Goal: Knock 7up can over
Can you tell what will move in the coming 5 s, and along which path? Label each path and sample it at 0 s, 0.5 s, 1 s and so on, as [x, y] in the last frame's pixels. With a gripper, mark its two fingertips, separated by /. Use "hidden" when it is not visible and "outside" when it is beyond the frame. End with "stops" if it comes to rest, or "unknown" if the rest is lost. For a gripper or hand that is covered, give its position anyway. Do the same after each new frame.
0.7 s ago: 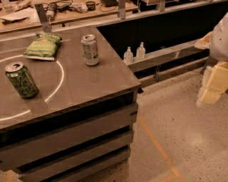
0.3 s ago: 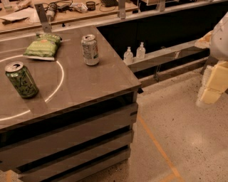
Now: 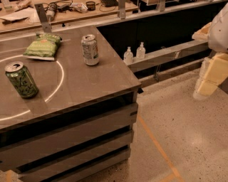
robot gripper with yellow fingers: [198, 97]/[193, 37] [177, 76]/[173, 21] [148, 62]/[145, 13] [124, 56]/[123, 10] [121, 57]/[120, 12] [109, 56]/[110, 15] [100, 57]/[102, 20] [93, 58]/[97, 25] [89, 61]/[93, 29] [87, 60]/[92, 30] [84, 55]/[89, 34]

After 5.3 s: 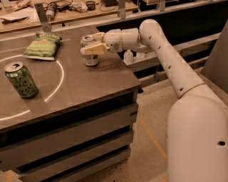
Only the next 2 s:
silver 7up can: [89, 50] [91, 49] [94, 50] [97, 51] [100, 52]
robot gripper with yellow fingers: [82, 51]/[87, 38] [83, 49]/[88, 37] [85, 51]/[89, 38] [88, 54]/[90, 40] [90, 57]/[91, 42]

